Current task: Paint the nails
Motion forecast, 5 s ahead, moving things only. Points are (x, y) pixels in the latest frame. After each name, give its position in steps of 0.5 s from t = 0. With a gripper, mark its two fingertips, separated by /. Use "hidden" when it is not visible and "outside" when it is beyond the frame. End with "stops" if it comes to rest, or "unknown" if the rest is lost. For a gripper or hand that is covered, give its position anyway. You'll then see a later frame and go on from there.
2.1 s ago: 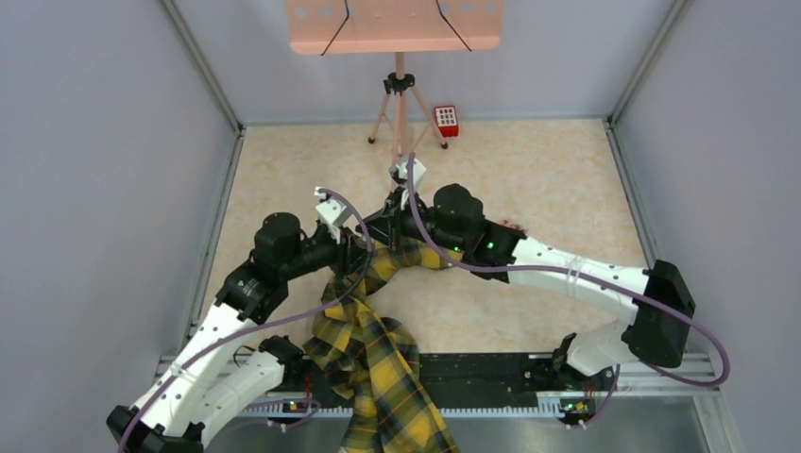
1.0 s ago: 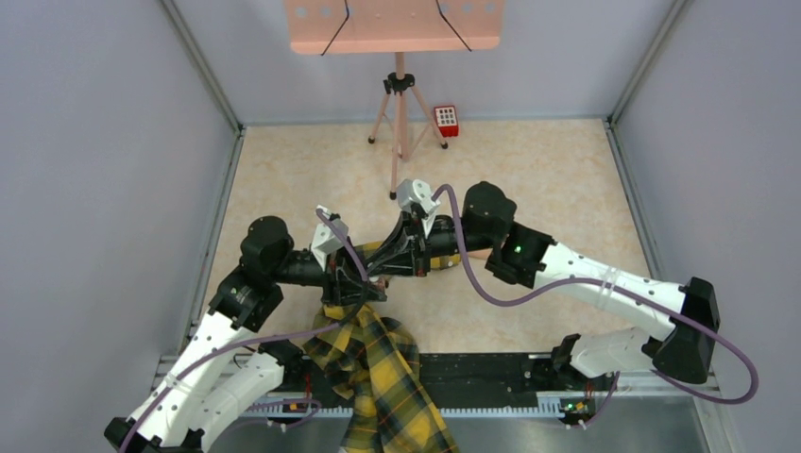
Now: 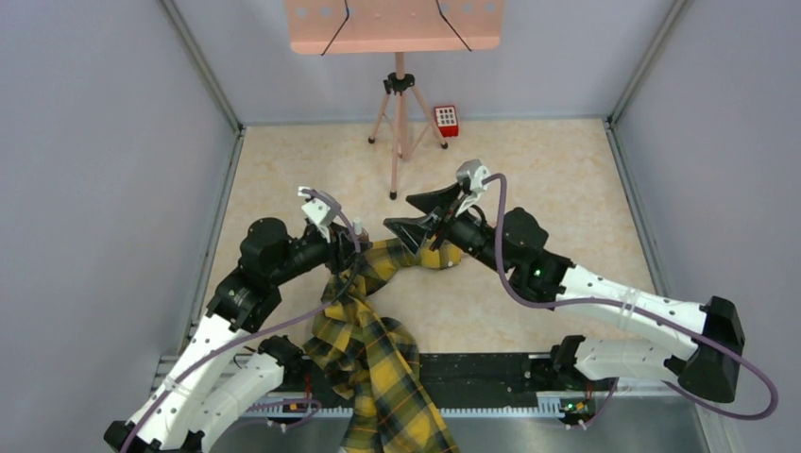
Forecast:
nail polish bottle: (362, 240) (361, 240) (361, 240) (364, 248) (371, 261) (378, 275) (377, 272) (374, 258) (370, 248) stops
white nail polish brush cap: (358, 226) (358, 226) (358, 225) (361, 233) (367, 246) (373, 259) (375, 256) (373, 243) (370, 234) stops
robot's left gripper: (365, 237)/(372, 243) (363, 234)/(369, 240) (363, 234)/(370, 240) (363, 237)/(370, 242) (377, 249)/(381, 257) (388, 275)/(388, 285) (388, 271)/(389, 281) (383, 255)/(386, 264) (376, 246)/(381, 253) stops
robot's right gripper: (385, 219)/(405, 198) (355, 220)/(372, 207) (350, 223)/(362, 213) (352, 222)/(353, 220) (360, 234)/(361, 231) (369, 262)/(369, 259) (375, 267)/(375, 241) (398, 238)/(411, 207) (381, 227)/(398, 207) (365, 225)/(378, 214) (357, 227)/(368, 219)

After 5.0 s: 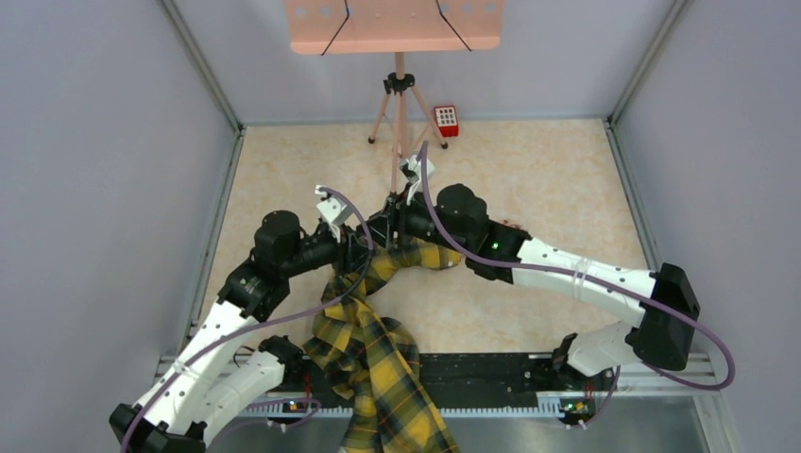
nail polish bottle: (368, 244) (371, 248) (375, 258) (379, 268) (377, 265) (373, 253) (368, 244) (367, 244) (367, 244) (368, 248) (373, 262)
white nail polish brush cap: (367, 229) (368, 232) (371, 242) (374, 253) (375, 249) (372, 239) (367, 229) (366, 228) (365, 228) (365, 231) (368, 245)
robot's left gripper: (374, 243)/(379, 250) (375, 245)/(380, 252) (385, 260)/(388, 268) (390, 277)/(390, 286) (390, 274)/(390, 283) (380, 250)/(384, 257) (372, 242)/(378, 249) (371, 243)/(377, 249) (370, 243)/(376, 249) (371, 247)/(377, 253) (384, 265)/(386, 273)
robot's right gripper: (357, 227)/(368, 219) (361, 226)/(363, 224) (367, 242)/(368, 240) (367, 260)/(367, 257) (372, 270)/(378, 239) (381, 240)/(397, 214) (369, 231)/(382, 218) (360, 226)/(370, 216) (357, 224)/(362, 219) (358, 225)/(359, 224) (362, 246)/(362, 244)

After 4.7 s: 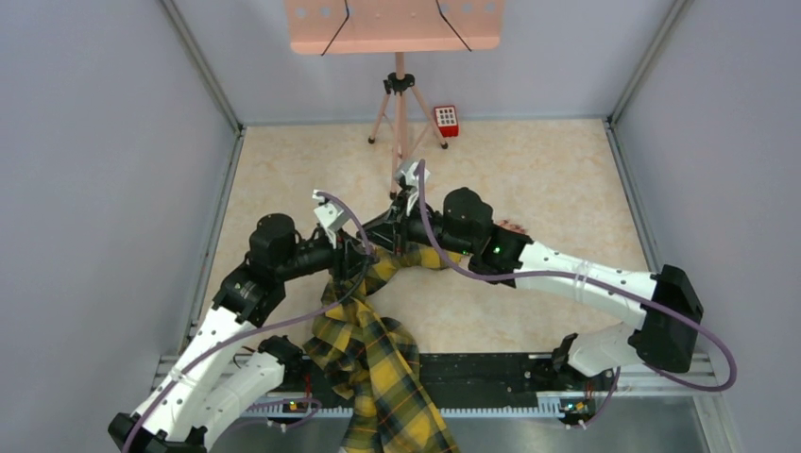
nail polish bottle: (369, 250) (375, 270) (374, 265) (371, 257) (368, 251) (366, 247) (364, 243) (368, 250) (374, 266) (377, 276) (373, 263)
white nail polish brush cap: (365, 233) (370, 254) (371, 250) (369, 242) (367, 236) (365, 232) (364, 228) (366, 234) (371, 250) (374, 262) (372, 249)
robot's left gripper: (374, 252)/(379, 258) (387, 274)/(388, 283) (389, 277)/(388, 287) (381, 254)/(384, 262) (370, 241)/(376, 248) (370, 241)/(375, 247) (369, 241)/(375, 248) (375, 247)/(380, 254) (386, 270)/(387, 279) (389, 282)/(387, 292) (386, 267)/(388, 276)
robot's right gripper: (358, 232)/(359, 230) (364, 255)/(365, 253) (366, 264)/(366, 253) (382, 235)/(396, 211) (371, 230)/(387, 213) (357, 228)/(369, 217) (357, 228)/(359, 226) (361, 232)/(362, 230) (365, 257)/(365, 254) (370, 268)/(370, 265) (377, 254)/(387, 221)

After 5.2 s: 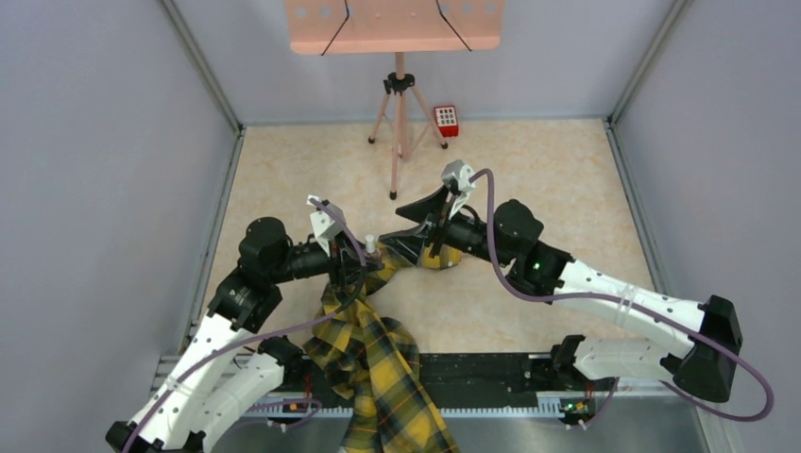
robot's left gripper: (381, 255)/(384, 263) (370, 244)/(376, 251) (369, 244)/(375, 250) (370, 244)/(375, 251) (381, 259)/(384, 266) (388, 279)/(388, 288) (383, 256)/(386, 265) (372, 243)/(377, 250) (371, 245)/(377, 251) (371, 245)/(376, 252) (385, 262)/(387, 271)
robot's right gripper: (380, 235)/(395, 210) (366, 227)/(382, 212) (354, 228)/(368, 215) (356, 226)/(361, 221) (365, 238)/(366, 236) (368, 263)/(369, 255) (371, 248)/(389, 219) (360, 234)/(375, 218) (354, 229)/(366, 218) (357, 228)/(359, 226) (365, 244)/(366, 242)

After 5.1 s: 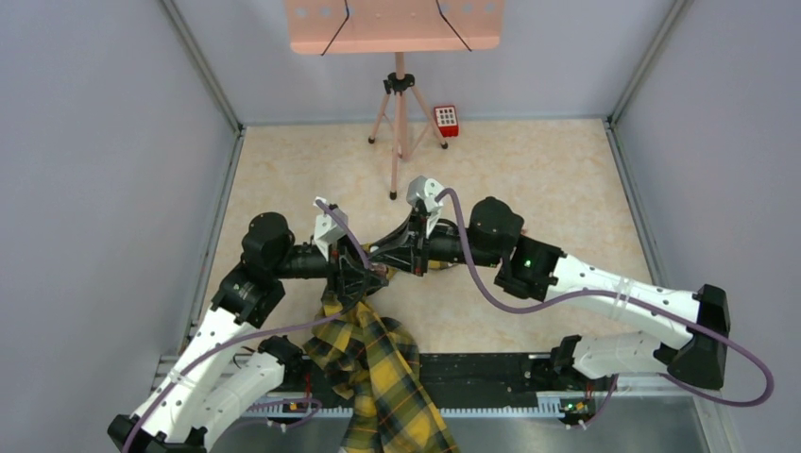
robot's right gripper: (367, 252)/(368, 249) (368, 261)/(368, 258) (372, 253)/(373, 250) (375, 247)/(376, 244) (387, 241)/(388, 238) (377, 245)/(377, 242) (373, 248)/(373, 245) (370, 252)/(371, 249) (370, 252)/(370, 249) (369, 253)/(369, 250) (372, 242)/(373, 239)

